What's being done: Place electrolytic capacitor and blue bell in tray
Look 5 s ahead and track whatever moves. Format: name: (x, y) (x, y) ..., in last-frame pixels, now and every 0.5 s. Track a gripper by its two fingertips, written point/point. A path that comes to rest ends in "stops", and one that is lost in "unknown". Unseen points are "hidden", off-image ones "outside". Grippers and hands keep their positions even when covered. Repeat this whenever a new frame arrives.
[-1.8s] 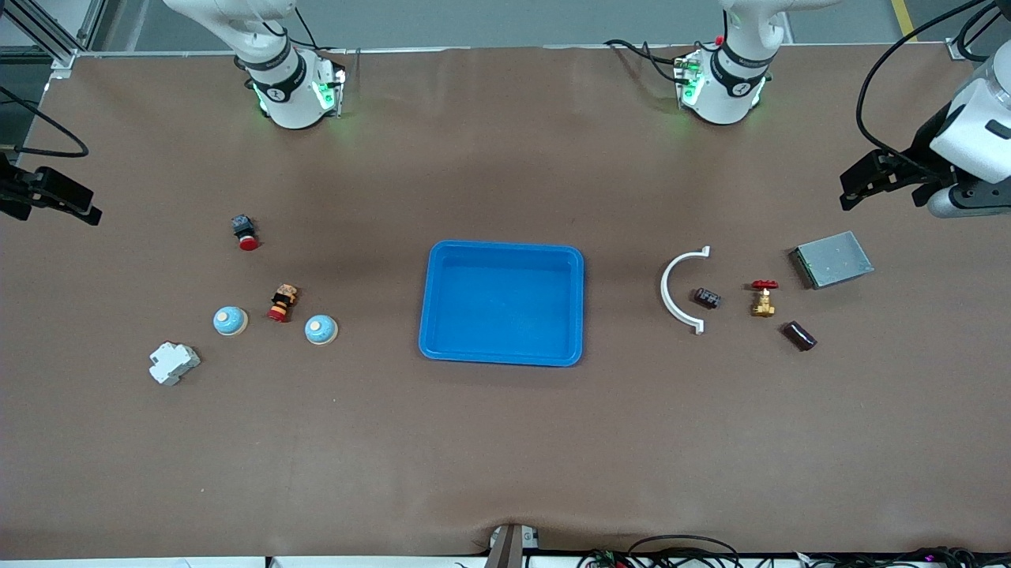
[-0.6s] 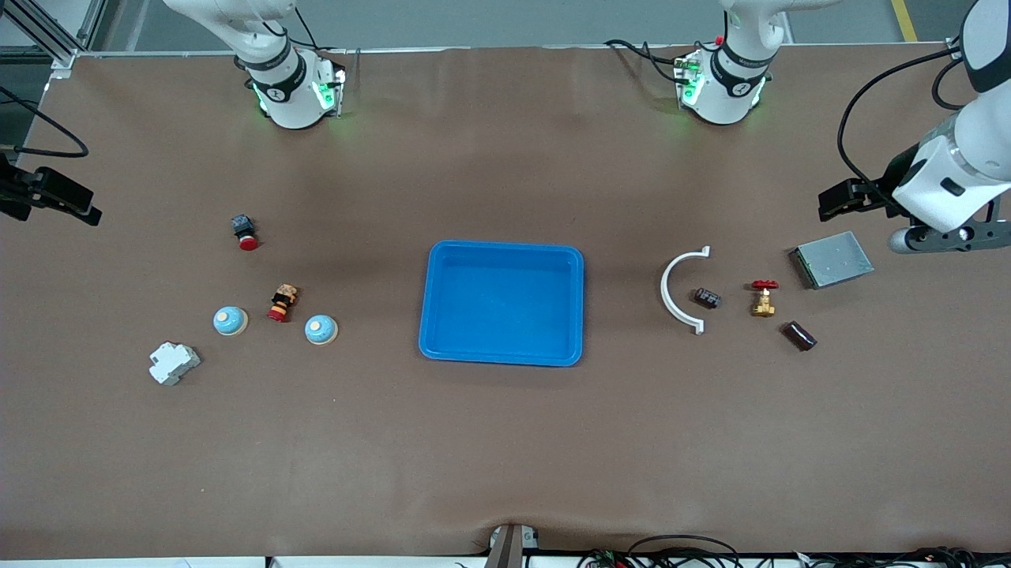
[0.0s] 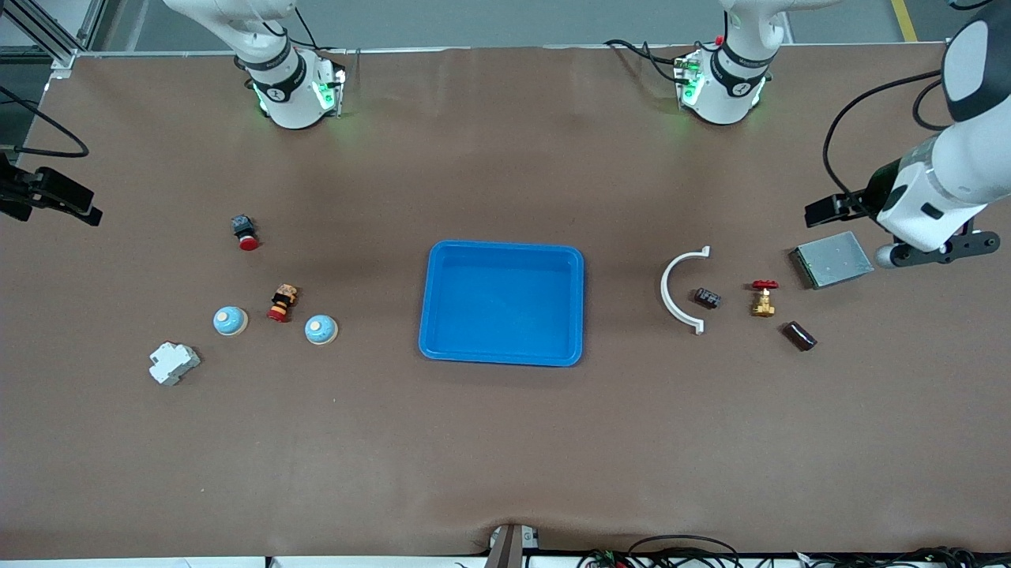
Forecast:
blue bell: (321, 330) (321, 330) (321, 330) (321, 330) (321, 330) (321, 330) (321, 330) (321, 330) (321, 330) (322, 328) (341, 307)
small black electrolytic capacitor: (706, 297) (706, 297) (706, 297) (706, 297) (706, 297) (707, 297) (710, 299) (708, 302) (660, 301) (596, 301) (557, 301)
robot's left gripper: (809, 223)/(864, 213) (788, 256)/(832, 235) (747, 296)/(778, 267) (708, 309)/(731, 279) (705, 303)/(721, 280) (702, 304)/(715, 285) (703, 301)/(711, 290) (711, 306)/(719, 294) (657, 304)/(664, 290) (592, 300)/(596, 286) (544, 289)/(547, 276)
robot's right gripper: (33, 216)/(98, 220) (89, 234)/(150, 234) (201, 276)/(256, 277) (245, 319)/(295, 319) (281, 326)/(326, 325) (292, 329)/(334, 328) (291, 333)/(332, 330) (296, 332)/(336, 329) (301, 331)/(336, 328) (307, 331)/(335, 329) (323, 305)/(353, 306)

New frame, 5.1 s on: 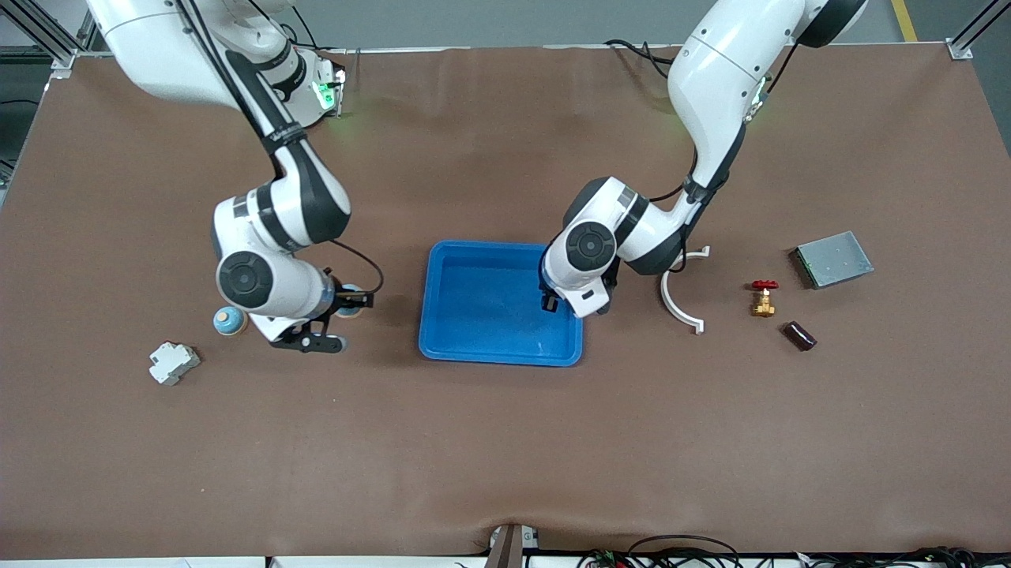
blue bell: (346, 301) (417, 279) (455, 282) (464, 284) stops
dark brown electrolytic capacitor: (799, 334) (799, 334) (799, 334) (799, 334) (799, 334) (799, 334) (799, 334) (799, 335) (788, 343) (734, 353) (661, 356)
robot's left gripper: (545, 291)/(549, 277) (581, 331)/(587, 291) (660, 347)/(679, 307) (737, 352)/(768, 319) (794, 350)/(830, 324) (796, 350)/(831, 328) (782, 342)/(811, 325) (789, 338)/(799, 331) (780, 344)/(791, 337) (722, 355)/(731, 344) (654, 355)/(661, 343)
robot's right gripper: (334, 299)/(365, 301) (407, 272)/(436, 278) (444, 275)/(472, 281) (451, 277)/(478, 283) (456, 280)/(482, 285) (455, 280)/(483, 286) (443, 264)/(483, 271) (366, 219)/(416, 221) (208, 231)/(258, 215) (173, 293)/(215, 267) (195, 328)/(232, 300)

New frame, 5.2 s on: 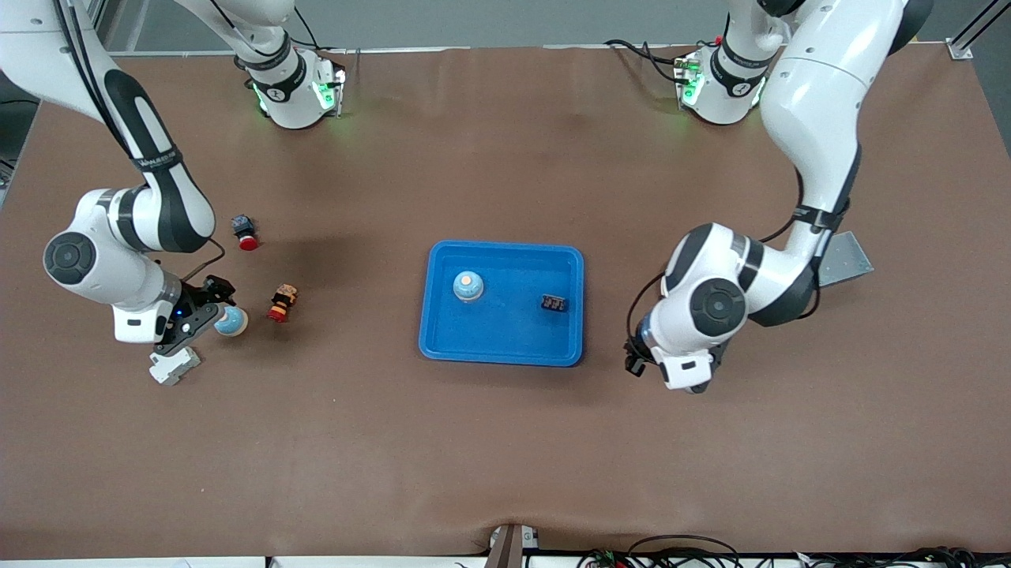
blue bell: (231, 320) (231, 320) (231, 320) (231, 320) (227, 321) (223, 310) (297, 301) (380, 309) (430, 319) (450, 319) (458, 319)
dark brown electrolytic capacitor: (637, 357) (584, 347) (553, 339) stops
robot's left gripper: (634, 354)/(640, 341) (578, 343)/(582, 330) (547, 336)/(551, 323) (540, 343)/(548, 313) (587, 362)/(604, 319) (693, 353)/(724, 313) (777, 317)/(826, 290) (831, 276)/(888, 258) (843, 251)/(905, 236) (862, 243)/(926, 230) (859, 242)/(921, 230)
robot's right gripper: (194, 332)/(230, 303) (199, 334)/(232, 306) (208, 337)/(240, 309) (214, 337)/(245, 312) (217, 337)/(240, 318) (210, 317)/(236, 300) (260, 307)/(294, 297) (365, 313)/(397, 310) (416, 320)/(446, 320) (438, 319)/(468, 319) (447, 316)/(476, 316)

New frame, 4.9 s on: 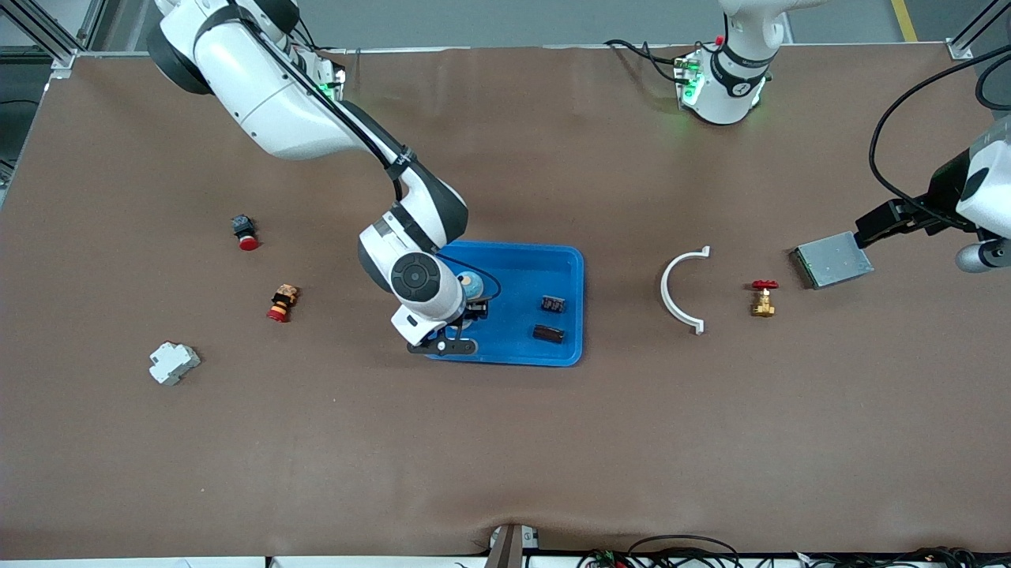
robot's left gripper: (860, 243)/(923, 230) (862, 241)/(924, 229) (864, 226)/(928, 214) (853, 211)/(918, 202) (852, 204)/(916, 195) (851, 205)/(915, 196) (860, 204)/(926, 200) (860, 204)/(927, 201) (854, 205)/(920, 202) (841, 205)/(906, 198) (834, 201)/(899, 194)
robot's right gripper: (446, 315)/(474, 315) (449, 320)/(477, 320) (450, 322)/(478, 323) (445, 325)/(477, 326) (436, 330)/(477, 331) (403, 307)/(449, 310) (367, 274)/(418, 278) (306, 243)/(363, 248) (185, 234)/(247, 238) (95, 215)/(160, 216) (67, 218)/(130, 220)

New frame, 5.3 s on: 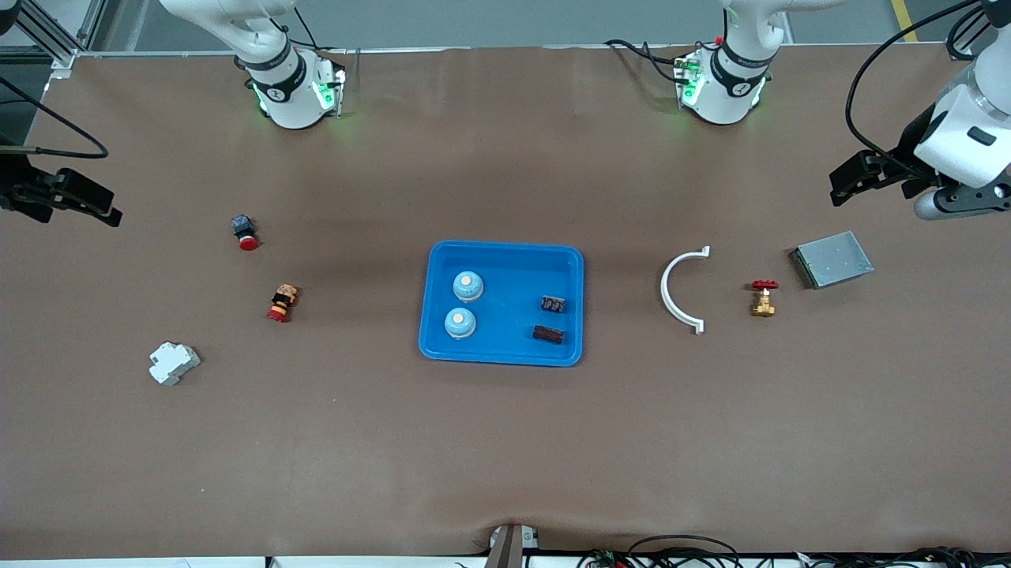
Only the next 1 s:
robot's right gripper: (54, 217)/(118, 221) (34, 212)/(97, 218) (30, 206)/(95, 210)

